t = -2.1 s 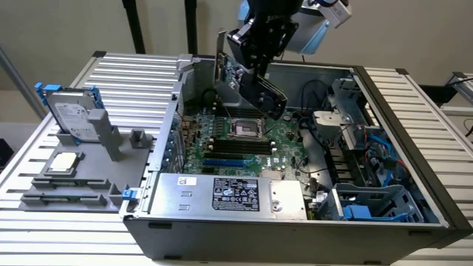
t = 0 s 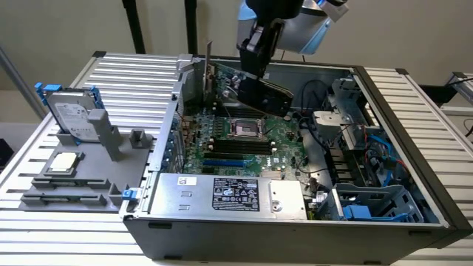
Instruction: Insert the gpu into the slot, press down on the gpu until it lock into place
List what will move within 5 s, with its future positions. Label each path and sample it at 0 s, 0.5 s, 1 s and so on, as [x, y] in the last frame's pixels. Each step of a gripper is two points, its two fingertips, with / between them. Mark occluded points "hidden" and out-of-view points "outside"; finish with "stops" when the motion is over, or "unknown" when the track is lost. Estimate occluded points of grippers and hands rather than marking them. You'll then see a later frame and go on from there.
graphics card with black cooler: [248, 89] [248, 90] [247, 91] [247, 91] [246, 91] [245, 97] [244, 104] [242, 110] [241, 116] [239, 121] [234, 125]
gripper: [254, 82]/[251, 87] [254, 83]/[251, 88] [253, 84]/[252, 90] [253, 85]/[252, 90] [252, 84]/[252, 89] [252, 89]/[251, 96] [250, 97]/[250, 104] [249, 103]/[249, 110] [248, 109]/[248, 116] [247, 114]/[247, 121] [243, 119]/[243, 126]

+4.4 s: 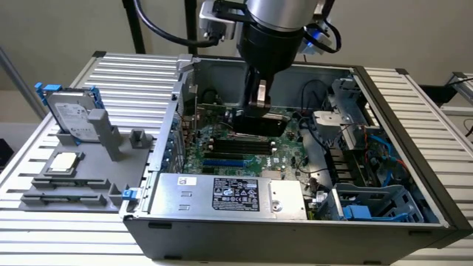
graphics card with black cooler: [240, 120] [235, 124] [231, 127] [228, 130] [227, 133] [226, 136] [226, 139] [225, 141] [224, 144] [222, 146] [222, 147]
gripper: [247, 113]/[247, 120] [245, 118]/[245, 126] [235, 121]/[235, 128] [235, 124]/[234, 131] [234, 127]/[233, 134] [234, 130]/[233, 137] [233, 133]/[232, 141] [232, 136]/[231, 143] [231, 138]/[231, 146] stops

